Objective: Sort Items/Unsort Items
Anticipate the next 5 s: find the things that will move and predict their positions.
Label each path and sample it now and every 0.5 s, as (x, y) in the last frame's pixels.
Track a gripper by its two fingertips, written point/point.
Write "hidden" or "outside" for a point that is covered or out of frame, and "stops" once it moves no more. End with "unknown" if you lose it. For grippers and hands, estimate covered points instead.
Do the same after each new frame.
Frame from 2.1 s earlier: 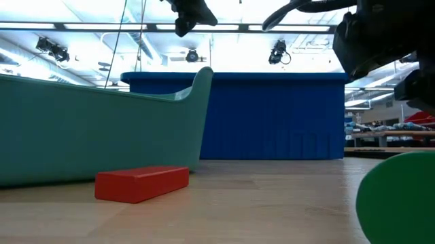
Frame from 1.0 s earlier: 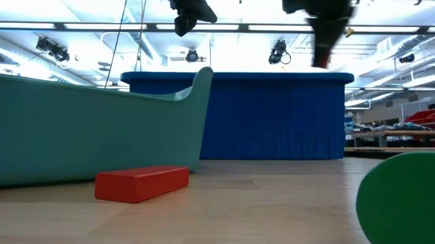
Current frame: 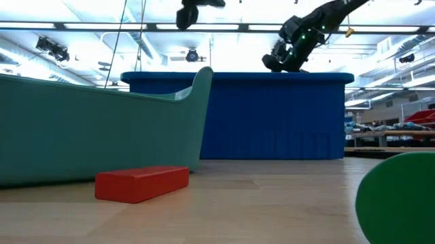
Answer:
red rectangular block: (141, 184) (141, 184) (141, 184) (141, 184) (141, 184) (141, 184) (141, 184) (140, 185) (138, 186) (139, 186) (203, 81)
mint green plastic basket: (99, 131) (99, 131) (99, 131) (99, 131) (98, 131) (94, 131) (89, 130) (87, 124) (85, 119) (84, 115) (101, 127)
robot's left gripper: (224, 4)/(224, 3) outside outside (117, 35)/(118, 34) (142, 87)/(142, 86) (143, 69)/(143, 69) (196, 2)/outside (142, 68)/(186, 40) (125, 173)/(183, 161) (131, 189)/(167, 184) (197, 93)/(231, 76)
robot's right gripper: (268, 88)/(278, 91) (273, 60)/(284, 65) (282, 41)/(283, 42) (285, 45)/(285, 45) (286, 45)/(286, 45) (286, 46)/(286, 46) (289, 41)/(289, 41) (297, 23)/(297, 23) (300, 17)/(300, 17) (300, 15)/(300, 15) (299, 13)/(299, 13)

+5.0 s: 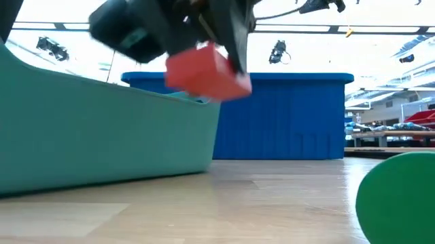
red rectangular block: (207, 74) (266, 30) hidden hidden hidden hidden hidden hidden hidden hidden hidden
robot's left gripper: (200, 85)/(232, 68) (262, 34)/(276, 24) (261, 41)/(267, 35) (244, 76)/(248, 72) (249, 79)/(257, 74) (255, 59)/(262, 51) (240, 25)/(240, 25) (256, 8)/(256, 8) outside outside outside
robot's right gripper: (299, 13)/(299, 13) (300, 6)/(300, 6) (302, 2)/(302, 2) (298, 2)/(298, 2) (299, 2)/(299, 2) (299, 1)/(299, 1) (303, 2)/(303, 3) (335, 27)/(335, 29) (377, 102)/(380, 103) (390, 127)/(390, 127) (357, 120)/(357, 120)

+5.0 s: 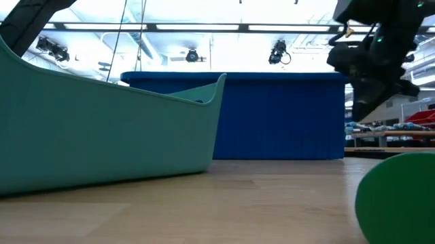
green rectangular block: hidden hidden hidden hidden hidden (383, 161) (332, 163) (319, 163) stops
robot's right gripper: (355, 120)/(355, 120) (376, 147)/(376, 147) (391, 147)/(391, 147) (403, 136)/(403, 136) (421, 150)/(421, 150) (396, 156)/(396, 156) (368, 136)/(368, 136) outside (418, 157)/(418, 157) (334, 109)/(334, 109) (312, 70)/(312, 71)

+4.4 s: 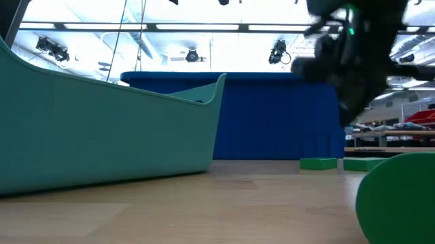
green rectangular block: (319, 163) (319, 163) (319, 163) (318, 163) (314, 163) (311, 163) stops
green rectangular block: (366, 164) (365, 164) (364, 164) (355, 156) (313, 113) (270, 71) (232, 43) (222, 62) hidden hidden hidden
robot's right gripper: (346, 125)/(346, 125) (300, 60)/(300, 60) (367, 115)/(350, 120) (383, 157)/(352, 158) (369, 163)/(353, 162) (264, 69)/(260, 70) (232, 43)/(236, 46) (217, 68)/(224, 72) (226, 44)/(234, 54) (255, 19)/(250, 33) (305, 79)/(286, 92)

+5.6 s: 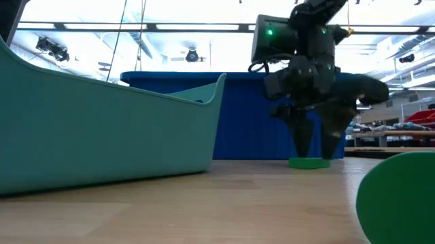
green rectangular block: (309, 163) (270, 119) (239, 84) hidden hidden hidden hidden hidden hidden hidden hidden
robot's left gripper: outside outside outside outside outside outside outside (197, 24)/(197, 24) (191, 77)/(191, 77) (187, 113)/(190, 109) (182, 113)/(186, 108)
robot's right gripper: (326, 156)/(303, 156) (313, 163)/(304, 163) (220, 62)/(220, 65) (228, 48)/(232, 50) (220, 65)/(227, 69) (223, 56)/(235, 64) (233, 40)/(233, 40) (253, 14)/(253, 14) (259, 13)/(259, 13) stops

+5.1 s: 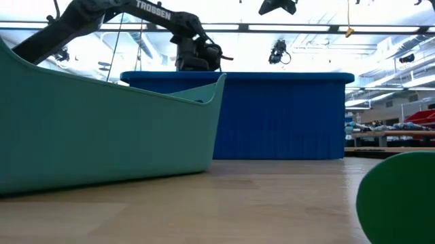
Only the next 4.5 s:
robot's left gripper: (183, 112)/(187, 106) (187, 113)/(191, 109) (182, 116)/(185, 111) (184, 104)/(188, 98) (183, 112)/(185, 107) (182, 142)/(185, 139) (178, 146)/(178, 145) (196, 103)/(196, 103) (203, 69)/(203, 69) (189, 100)/(190, 98)

